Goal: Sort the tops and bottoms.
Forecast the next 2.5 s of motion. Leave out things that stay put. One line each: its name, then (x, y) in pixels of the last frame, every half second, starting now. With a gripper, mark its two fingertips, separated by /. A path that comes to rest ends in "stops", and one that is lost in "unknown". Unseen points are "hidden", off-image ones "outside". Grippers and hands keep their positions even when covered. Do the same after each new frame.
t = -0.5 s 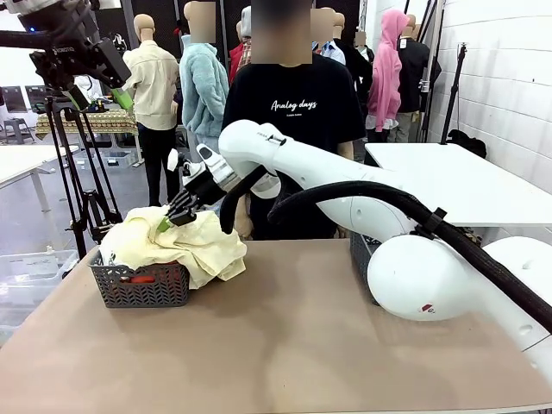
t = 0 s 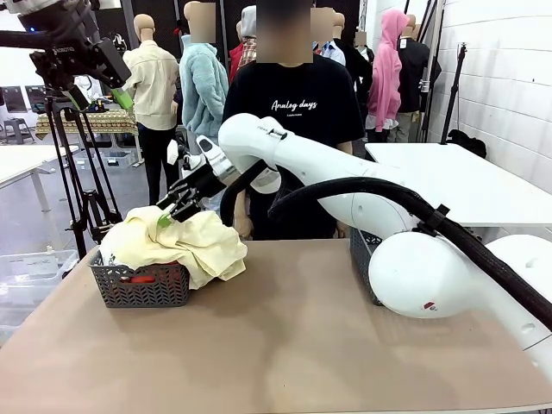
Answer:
robot's right gripper: (159, 211)/(159, 225) (156, 175)/(156, 196) stops

